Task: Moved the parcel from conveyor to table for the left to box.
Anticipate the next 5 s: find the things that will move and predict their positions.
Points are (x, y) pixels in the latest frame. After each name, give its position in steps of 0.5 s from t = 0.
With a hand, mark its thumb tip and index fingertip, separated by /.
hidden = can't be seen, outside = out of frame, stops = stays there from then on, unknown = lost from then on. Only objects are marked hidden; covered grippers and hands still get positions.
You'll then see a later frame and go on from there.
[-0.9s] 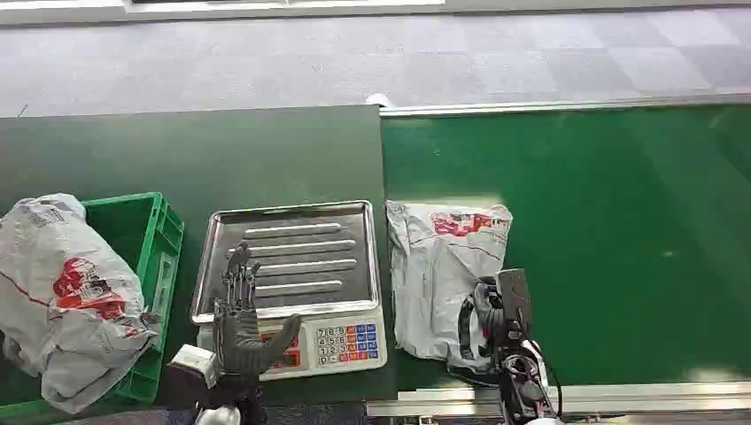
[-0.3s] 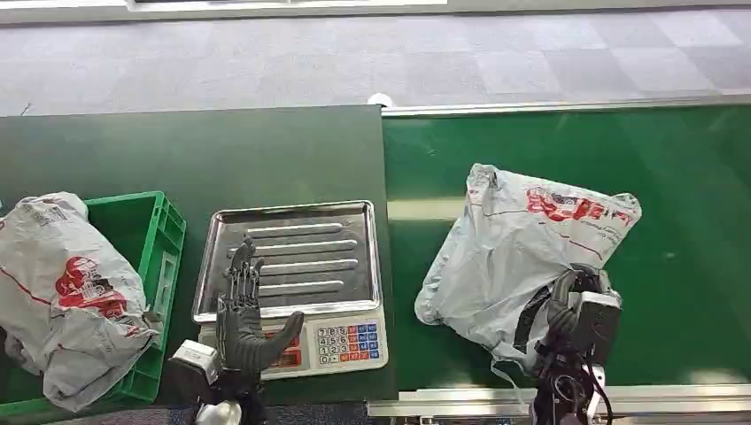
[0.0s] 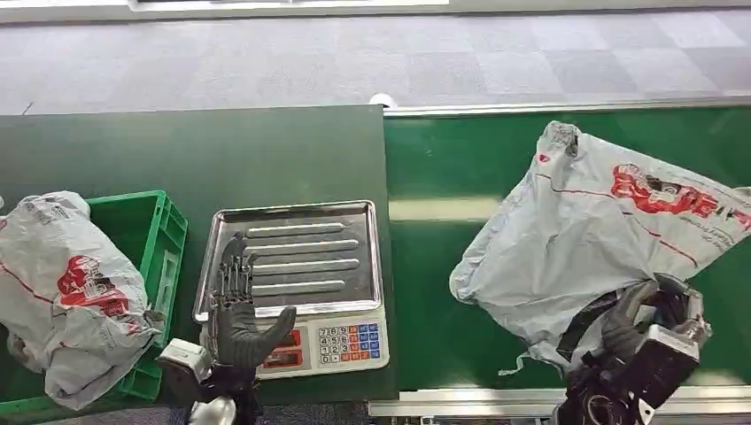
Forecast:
grey plastic parcel with red and black print: (593, 241) (510, 182) (356, 223) (309, 255) (307, 261) (312, 259) (315, 258) (317, 258) stops
left robot hand: (290, 309)/(239, 235) (252, 286)/(189, 216) (221, 274)/(145, 211) (207, 270)/(126, 212) (270, 284)/(211, 224) (298, 281)/(247, 222) (300, 278)/(259, 220) (294, 272)/(275, 235) (280, 263)/(276, 247) (257, 257)/(246, 240) (280, 257)/(242, 218)
right robot hand: (643, 286)/(659, 277) (568, 210)/(575, 200) (406, 203)/(407, 192) (357, 212)/(355, 195) (357, 221)/(390, 158) (367, 205)/(426, 131) (369, 196)/(435, 121) (378, 194)/(447, 119) (392, 192)/(464, 120) (400, 192)/(473, 124) (405, 193)/(479, 126)

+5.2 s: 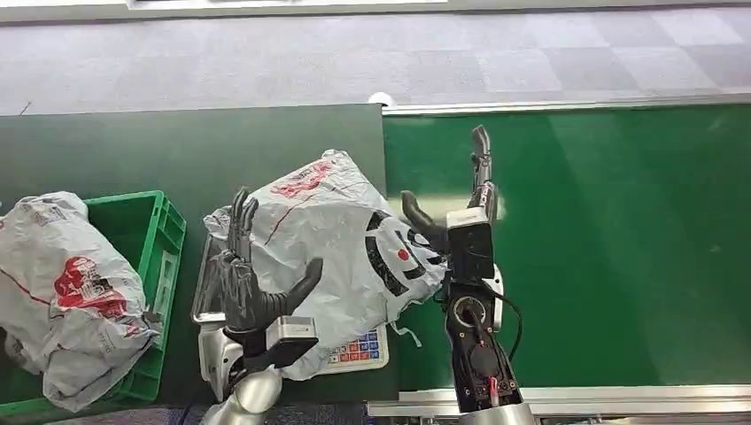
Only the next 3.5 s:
grey plastic parcel with red and black print: (322, 258) (321, 257) (318, 254) (324, 248) (253, 227) (129, 197) (94, 224) (73, 229)
left robot hand: (317, 261)/(255, 200) (346, 275)/(322, 208) (352, 282)/(337, 219) (340, 263)/(336, 231) (234, 258)/(219, 239) (68, 269)/(35, 249) (40, 243)/(15, 241) (5, 245)/(0, 264)
right robot hand: (406, 194)/(480, 127) (396, 196)/(466, 125) (389, 195)/(457, 124) (395, 193)/(465, 123) (398, 198)/(468, 130) (398, 208)/(468, 142) (407, 215)/(476, 150) (412, 217)/(481, 154)

